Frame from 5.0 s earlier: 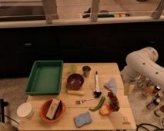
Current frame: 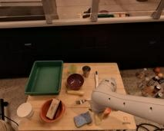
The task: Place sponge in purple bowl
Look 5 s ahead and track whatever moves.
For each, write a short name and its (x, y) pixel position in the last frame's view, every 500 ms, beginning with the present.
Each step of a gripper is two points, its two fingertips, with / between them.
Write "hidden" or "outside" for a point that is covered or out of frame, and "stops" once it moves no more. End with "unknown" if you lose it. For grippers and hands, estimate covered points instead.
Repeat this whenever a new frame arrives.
robot's right gripper: (97, 125)/(89, 104) (93, 126)/(84, 106) (88, 125)/(80, 106) (87, 124)/(79, 106) (86, 126)/(77, 106) (86, 126)/(77, 107) (86, 127)/(76, 108) (87, 129)/(78, 110) (87, 129)/(78, 112) (86, 129)/(79, 115) (84, 124)/(83, 121)

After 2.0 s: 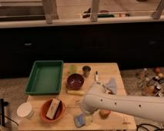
blue sponge: (83, 119) (83, 119) (83, 119) (83, 119) (83, 119) (83, 119) (83, 120) (83, 117) (83, 113) (84, 110) (84, 106)
robot's right gripper: (86, 126)/(77, 106) (86, 126)/(77, 107) (86, 127)/(76, 108) (87, 129)/(78, 110) (87, 129)/(78, 112) (86, 129)/(79, 115) (84, 124)/(83, 121) (86, 120)/(86, 119) (91, 116)/(90, 114) (99, 111)/(98, 109) (98, 104)/(97, 103)

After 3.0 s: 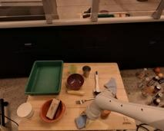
blue sponge: (83, 120) (83, 117) (83, 113) (84, 110) (84, 106) (84, 103) (84, 99) (84, 96) (84, 92) (84, 89) (84, 85)
robot's right gripper: (84, 124)/(83, 121) (86, 120)/(86, 119) (91, 116)/(90, 114) (99, 111)/(98, 109) (98, 104)/(97, 103) (94, 97)/(93, 96) (90, 93)/(89, 92) (88, 90)/(87, 89) (86, 88)/(86, 87) (85, 86)/(85, 86) (84, 86)/(84, 85)

